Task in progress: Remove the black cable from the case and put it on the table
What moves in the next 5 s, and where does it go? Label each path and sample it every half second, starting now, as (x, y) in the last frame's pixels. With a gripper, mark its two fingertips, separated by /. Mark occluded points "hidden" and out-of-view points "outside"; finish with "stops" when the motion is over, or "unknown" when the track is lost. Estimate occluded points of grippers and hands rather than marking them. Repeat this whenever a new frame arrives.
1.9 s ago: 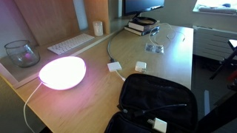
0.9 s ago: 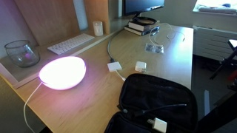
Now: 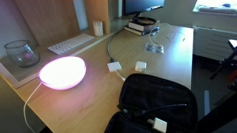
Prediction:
gripper: outside (194, 27)/outside (177, 44)/(219, 33) (172, 52)/(207, 48) (172, 56)/(205, 55) (174, 73)/(214, 75) (159, 78)/(194, 82) (159, 85)/(193, 90) (159, 94)/(190, 99) (155, 91)/(183, 102) (155, 90)/(182, 104)

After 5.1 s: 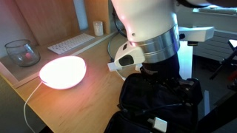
gripper: (155, 90)/(181, 104) (154, 88)/(178, 104) (155, 92)/(181, 109) (156, 94)/(182, 110) (157, 91)/(183, 108) (157, 89)/(183, 105) (153, 89)/(180, 104) (150, 92)/(178, 105) (147, 91)/(173, 108) (147, 90)/(171, 109) (150, 93)/(173, 111)

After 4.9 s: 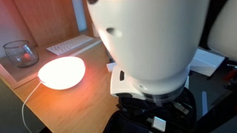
short black cable: (159, 110) (160, 109) (160, 109) (161, 109) (161, 109) (160, 109) (160, 109) (159, 110) (159, 109) (153, 94) (143, 66)
gripper: (149, 92)/(173, 111) (153, 95)/(171, 109) (159, 99)/(163, 103) (159, 98)/(165, 103) (153, 93)/(172, 108) (151, 92)/(175, 110) (151, 94)/(176, 112) (153, 96)/(172, 110) (160, 101)/(164, 104) (158, 96)/(159, 97) (144, 62)/(145, 63)

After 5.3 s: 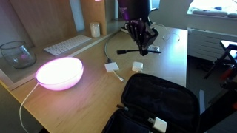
short black cable: (139, 51) (144, 48) (147, 46) (151, 45) (153, 49) (152, 61) stops
gripper: (144, 54)/(145, 54) (148, 51)/(149, 51) (151, 48)/(151, 48) (154, 47)/(154, 47) (157, 47)/(157, 47) (157, 47)/(159, 50) (155, 45)/(160, 50) stops

